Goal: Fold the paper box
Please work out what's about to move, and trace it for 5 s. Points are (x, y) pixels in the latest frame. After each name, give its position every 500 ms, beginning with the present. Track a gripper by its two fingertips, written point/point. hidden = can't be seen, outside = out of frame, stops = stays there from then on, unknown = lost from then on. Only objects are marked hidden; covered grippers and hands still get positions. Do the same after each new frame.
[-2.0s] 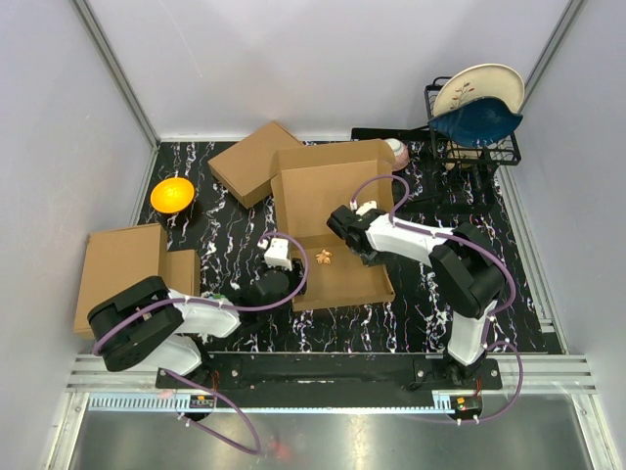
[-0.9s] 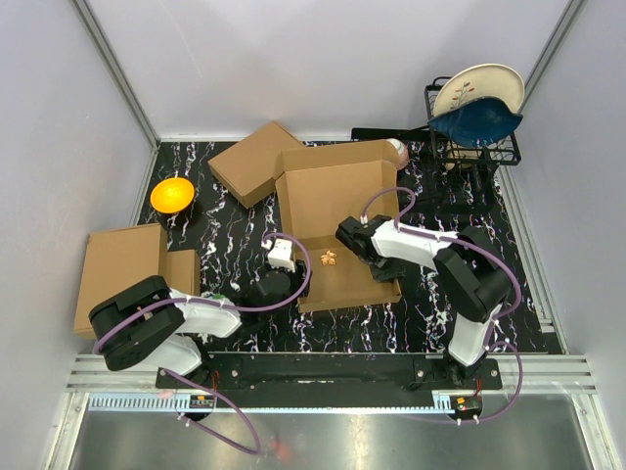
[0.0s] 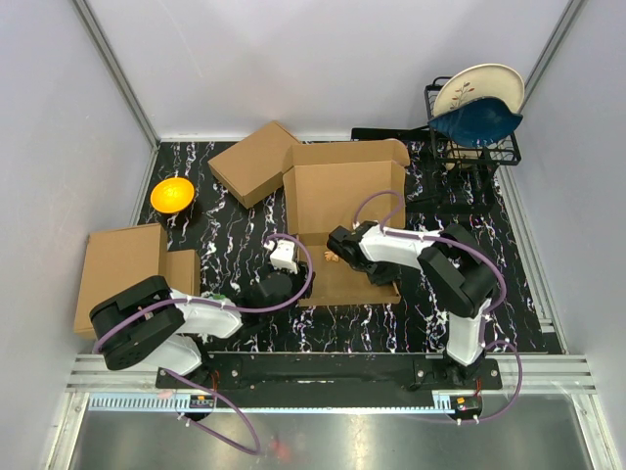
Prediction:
left gripper: (302, 273)/(309, 275) (302, 273)/(309, 275) (295, 259)/(301, 269) (281, 234)/(284, 257) (270, 202)/(276, 221) (279, 192)/(285, 204) (289, 181)/(293, 187) (291, 179)/(295, 185) stops
right gripper: (379, 284)/(396, 279) (378, 284)/(397, 279) (378, 252)/(399, 246) (399, 220)/(408, 209) (393, 207)/(403, 188) (392, 202)/(402, 183) (391, 196)/(401, 178) (391, 196)/(402, 177) (394, 200)/(404, 183) (398, 205)/(407, 191) (403, 210)/(410, 200)

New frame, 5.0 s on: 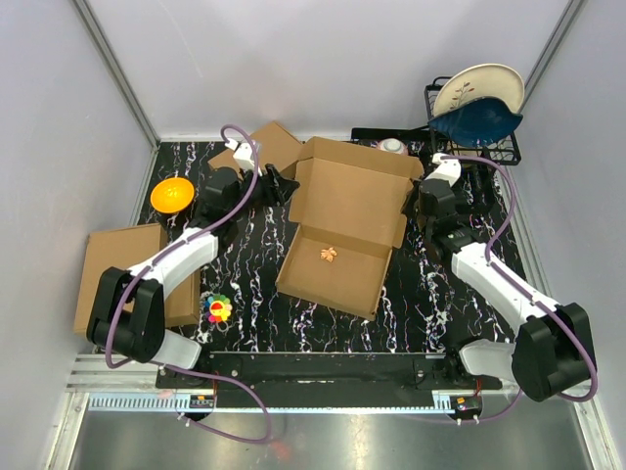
brown cardboard box with hinged lid: (345, 225) (343, 226) (341, 228) (342, 234) (347, 247) (349, 259) (355, 261) (360, 269) (363, 281) (357, 280) (355, 292)
small orange toy figure: (329, 255) (326, 256) (325, 257) (327, 264) (332, 276) (334, 284) hidden hidden (339, 278) hidden hidden
left gripper: (295, 180)/(299, 185) (300, 175)/(303, 179) (297, 171)/(299, 175) (294, 180)/(295, 184) (291, 206)/(293, 210) (292, 224)/(294, 228) (299, 245)/(301, 248) (302, 260)/(305, 263) (305, 273)/(307, 276) (299, 284)/(302, 288) (295, 299)/(298, 304)
right gripper: (403, 211)/(410, 201) (401, 212)/(408, 203) (400, 212)/(407, 203) (396, 214)/(403, 204) (388, 222)/(395, 212) (396, 241)/(401, 232) (399, 257)/(404, 250) (402, 270)/(407, 262) (407, 281)/(412, 271) (415, 293)/(414, 273) (431, 297)/(414, 264)

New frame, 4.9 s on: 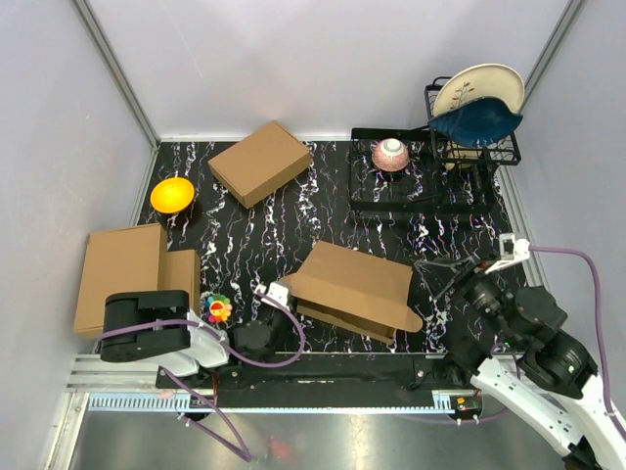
brown cardboard box with hinged lid: (354, 292) (359, 294) (359, 296) (358, 297) (360, 298) (361, 302) (356, 305) (348, 300) stops
left gripper: (293, 297)/(296, 302) (306, 317)/(310, 320) (291, 315)/(300, 319) (274, 304)/(288, 309) (291, 307)/(302, 308) (276, 282)/(295, 288) (289, 276)/(303, 291) (299, 270)/(310, 295) (315, 241)/(324, 279) (297, 153)/(308, 200) (306, 251)/(309, 282)
right gripper: (433, 298)/(417, 263) (408, 294)/(395, 272) (396, 298)/(384, 282) (389, 302)/(377, 287) (384, 297)/(372, 284) (390, 302)/(378, 289) (386, 311)/(373, 300) (377, 292)/(365, 278) (380, 266)/(371, 245) (386, 262)/(382, 238) (383, 292)/(381, 273)

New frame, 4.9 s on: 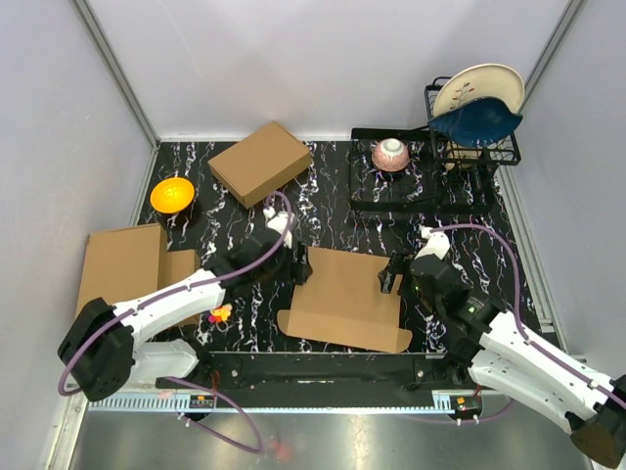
brown cardboard box with hinged lid: (347, 300) (347, 299) (345, 293) (334, 277) (336, 273) (337, 271) stops
left gripper: (303, 250)/(305, 281) (327, 255)/(335, 285) (324, 245)/(336, 272) (313, 222)/(329, 249) (294, 239)/(313, 259) (286, 255)/(307, 275) (286, 254)/(305, 279) (281, 240)/(297, 267) (281, 229)/(300, 255) (314, 251)/(341, 278) (312, 254)/(342, 280)
right gripper: (384, 292)/(381, 272) (376, 296)/(376, 279) (374, 293)/(375, 278) (364, 277)/(364, 264) (366, 250)/(368, 231) (364, 238)/(367, 216) (363, 253)/(363, 236) (367, 270)/(366, 254) (371, 272)/(369, 257) (367, 271)/(362, 257) (371, 271)/(369, 256)

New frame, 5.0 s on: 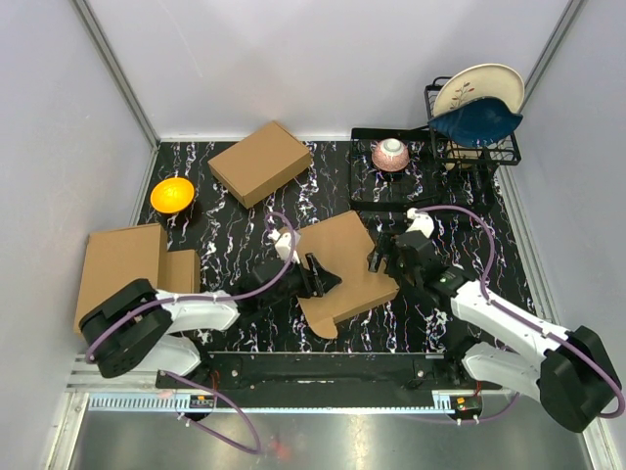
left gripper: (311, 255)/(341, 280) (277, 257)/(307, 267) (245, 292)/(265, 307) (264, 284)/(285, 304) (273, 280)/(293, 305) (275, 279)/(295, 304) (269, 279)/(290, 301) (267, 277)/(289, 296) (268, 273)/(290, 289) (268, 270)/(291, 283) (255, 283)/(277, 296)
right gripper: (372, 271)/(370, 256) (371, 270)/(370, 255) (369, 266)/(366, 252) (362, 269)/(360, 254) (361, 270)/(359, 255) (361, 271)/(359, 256) (363, 272)/(361, 257) (353, 271)/(353, 259) (341, 270)/(342, 261) (328, 269)/(331, 263) (327, 267)/(330, 260)

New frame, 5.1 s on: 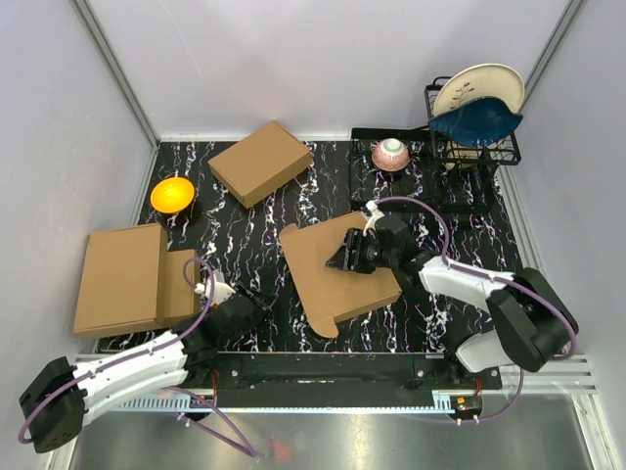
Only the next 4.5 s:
brown cardboard box with hinged lid: (338, 270) (343, 268) (345, 264) (343, 258) (339, 253) (339, 249) (342, 245) (340, 244) (331, 251) (324, 255)
left gripper: (250, 287)/(273, 301) (261, 283)/(283, 298) (267, 281)/(290, 296) (273, 274)/(293, 293) (287, 264)/(305, 287) (298, 255)/(317, 276) (303, 246)/(325, 259) (306, 247)/(326, 262) (310, 264)/(322, 290) (326, 263)/(342, 287)
right gripper: (328, 266)/(331, 259) (356, 263)/(357, 250) (374, 257)/(374, 242) (371, 248)/(372, 233) (365, 241)/(368, 226) (365, 243)/(367, 225) (368, 250)/(368, 229) (366, 253)/(364, 231) (354, 248)/(353, 227) (344, 241)/(345, 220)

